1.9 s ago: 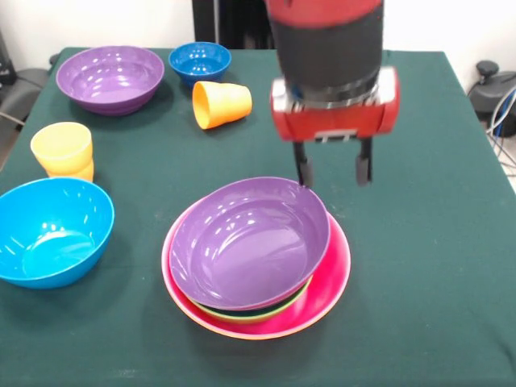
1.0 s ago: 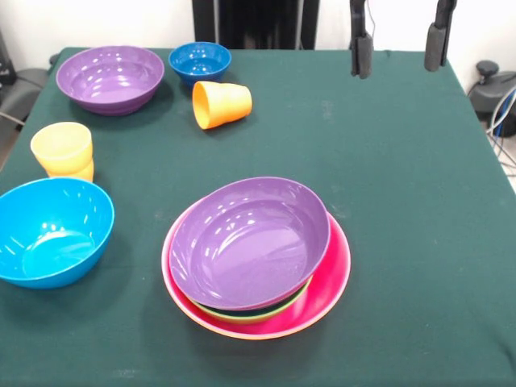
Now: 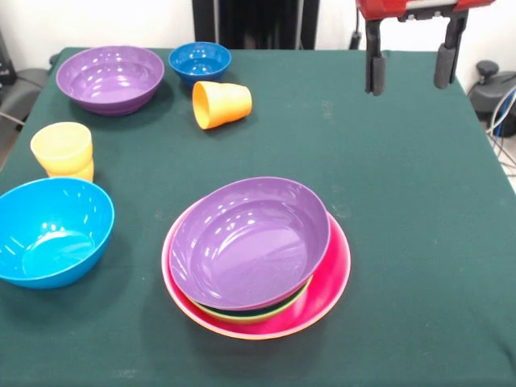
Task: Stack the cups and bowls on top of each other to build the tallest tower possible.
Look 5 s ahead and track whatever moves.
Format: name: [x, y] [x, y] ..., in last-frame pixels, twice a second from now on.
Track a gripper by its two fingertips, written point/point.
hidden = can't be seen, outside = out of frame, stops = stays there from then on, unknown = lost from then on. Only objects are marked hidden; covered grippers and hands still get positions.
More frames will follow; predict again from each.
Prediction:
gripper: [443, 85]/[392, 91] [442, 122]/[393, 128] [421, 159]/[375, 164] [408, 177]/[366, 181] [384, 176]/[343, 180] [362, 159]/[321, 161] [348, 136]/[304, 138] [360, 125]/[314, 128] [373, 124]/[327, 127] [390, 117]/[343, 120] [396, 112]/[348, 116]

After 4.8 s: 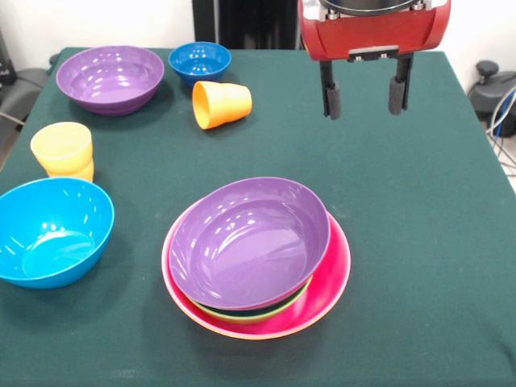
gripper: [396, 112]/[348, 116] [387, 118]/[339, 120] [377, 115]/[326, 112] [379, 99]/[328, 95] [394, 98]/[342, 95] [400, 102]/[348, 100] [393, 140]/[345, 137] [338, 181]/[291, 174] [290, 202]/[241, 196] [306, 212]/[255, 209] [347, 210]/[294, 210]

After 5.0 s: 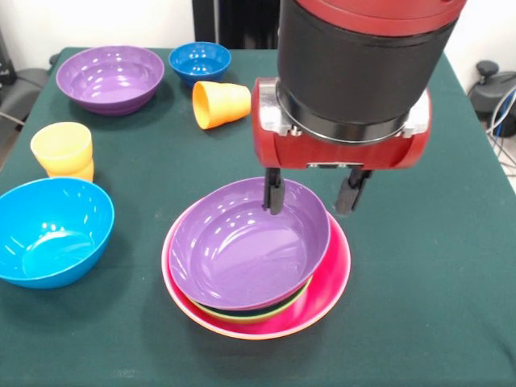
gripper: [342, 211]/[290, 210] [359, 209]/[307, 211] [375, 208]/[324, 214] [384, 206]/[337, 214] [375, 208]/[329, 214] [362, 211]/[316, 217] [349, 222]/[303, 226] [331, 211]/[285, 215] [315, 216]/[270, 218] [338, 209]/[294, 214] [362, 205]/[320, 213]

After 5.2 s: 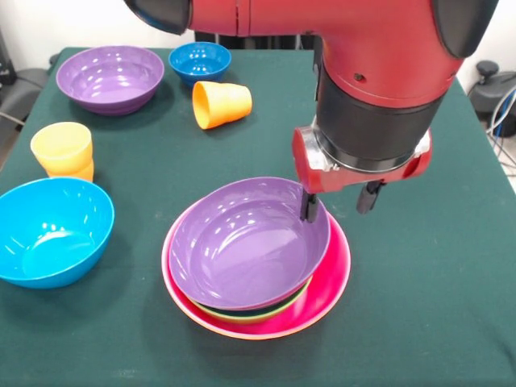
gripper: [363, 210]/[322, 217] [357, 226]/[316, 231] [339, 231]/[300, 235] [331, 243]/[294, 246] [328, 272]/[292, 275] [336, 247]/[301, 252] [363, 168]/[326, 174] [367, 144]/[328, 148] [362, 164]/[325, 168] [311, 128]/[277, 129] [259, 49]/[222, 45]

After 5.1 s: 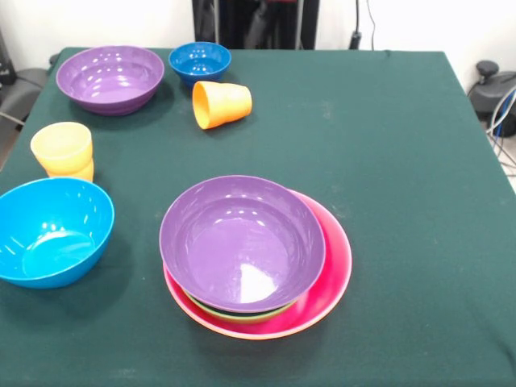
gripper: [252, 38]/[215, 33] [222, 12]/[182, 5] [224, 12]/[183, 6] [225, 9]/[184, 3] [208, 35]/[167, 29] [207, 81]/[171, 76] [214, 98]/[181, 95] [216, 101]/[183, 98] [211, 89]/[177, 86] [192, 89]/[157, 86] [199, 101]/[164, 99]

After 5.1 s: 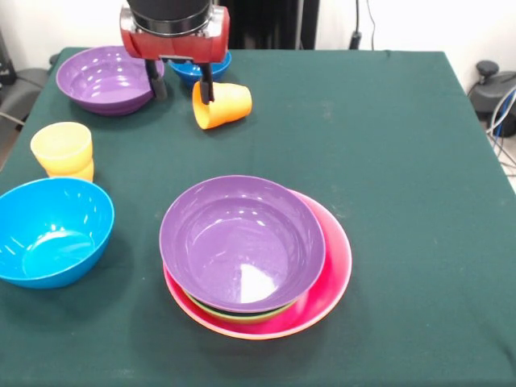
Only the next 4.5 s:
gripper: [202, 102]/[167, 99] [219, 108]/[184, 107] [229, 112]/[195, 113] [227, 110]/[194, 111] [222, 109]/[187, 109] [197, 120]/[163, 119] [155, 168]/[119, 165] [145, 194]/[110, 192] [135, 187]/[99, 185] [119, 171]/[79, 169]

